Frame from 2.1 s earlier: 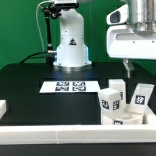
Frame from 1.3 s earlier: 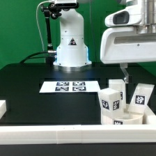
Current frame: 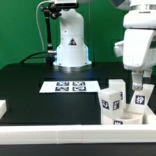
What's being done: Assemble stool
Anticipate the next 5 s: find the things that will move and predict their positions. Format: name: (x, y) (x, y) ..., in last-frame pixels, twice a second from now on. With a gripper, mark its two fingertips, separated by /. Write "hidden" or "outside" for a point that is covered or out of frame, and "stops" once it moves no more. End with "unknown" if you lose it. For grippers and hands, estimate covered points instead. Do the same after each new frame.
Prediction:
white tagged stool leg: (141, 100) (141, 100) (140, 101) (137, 101) (137, 101) (136, 101) (135, 102) (135, 102) (134, 102) stops
white tagged stool leg: (111, 104) (111, 104) (108, 104) (107, 104) (107, 104) (108, 104) (109, 104) (110, 104) (111, 104) stops
white tagged stool leg: (118, 95) (118, 95) (118, 95) (118, 95) (119, 95) (120, 95) (121, 95) (121, 95) (120, 95) (118, 96) (118, 96)
gripper: (139, 90)/(144, 85) (137, 92)/(142, 89) (136, 92)/(141, 89) (130, 91)/(141, 90) (128, 91)/(143, 91) (128, 91)/(144, 92) (131, 90)/(146, 92) (134, 90)/(145, 93) (137, 90)/(141, 93) (140, 90)/(140, 94) (142, 79)/(149, 84)

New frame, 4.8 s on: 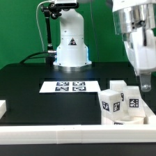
gripper: (141, 84)/(145, 90) (139, 81)/(151, 85) (133, 80)/outside (129, 81)/outside (124, 82)/(155, 80) (123, 83)/(151, 79) (127, 84)/(147, 79) (128, 85)/(140, 81) (140, 92)/(140, 86) (139, 98)/(140, 91) (138, 96)/(139, 93)

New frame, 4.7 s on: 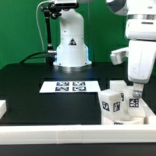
white tagged stool leg: (133, 102) (132, 102) (131, 101) (130, 101) (130, 101) (132, 104) (136, 105) (139, 106) (143, 107) stops
white tagged stool leg: (111, 105) (109, 102) (107, 99) (105, 97) (105, 96) (106, 99) (107, 101) (108, 103) (110, 105) stops
white tagged stool leg: (118, 96) (123, 95) (127, 94) (131, 93) (132, 93) (129, 93) (127, 94) (125, 95) (123, 96) stops
round white stool seat: (123, 120) (122, 118) (121, 116) (121, 115) (121, 115) (122, 117) (123, 118) (123, 120) (124, 121) (124, 122) (124, 123)
gripper: (138, 97)/(139, 92) (135, 97)/(138, 93) (126, 95)/(137, 92) (124, 94)/(139, 94) (124, 94)/(139, 96) (126, 95)/(140, 99) (130, 95)/(141, 100) (133, 95)/(140, 100) (139, 95)/(141, 100) (141, 96)/(139, 101) (142, 94)/(139, 102)

